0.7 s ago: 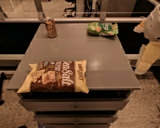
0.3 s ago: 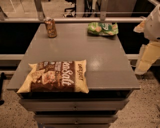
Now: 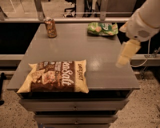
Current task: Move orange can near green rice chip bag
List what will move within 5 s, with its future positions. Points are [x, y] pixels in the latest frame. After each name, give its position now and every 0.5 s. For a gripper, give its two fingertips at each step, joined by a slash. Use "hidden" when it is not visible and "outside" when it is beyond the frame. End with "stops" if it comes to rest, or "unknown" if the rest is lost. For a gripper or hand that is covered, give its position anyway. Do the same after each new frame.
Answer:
orange can: [51, 27] [51, 27] [51, 27] [51, 27] [51, 27] [51, 27] [51, 27] [51, 27] [51, 27] [50, 28] [56, 26]
robot gripper: [119, 66]/[120, 30] [106, 61]/[109, 29] [92, 55]/[97, 28] [76, 50]/[86, 27] [64, 45]/[76, 25] [55, 41]/[69, 24] [49, 37]/[62, 23] [43, 35]/[57, 22] [39, 33]/[51, 22] [42, 29]/[47, 25] [50, 26]/[53, 24]

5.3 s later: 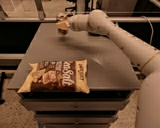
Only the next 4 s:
orange can: [62, 24] [81, 25] [95, 29] [103, 31] [108, 32] stops
robot gripper: [57, 25]/[59, 22] [75, 26]/[77, 23] [89, 30]/[91, 26] [98, 32]/[100, 28] [103, 33]/[104, 29] [103, 34]/[107, 29] [102, 38]/[110, 26] [106, 41]/[127, 25] [113, 45]/[132, 26]

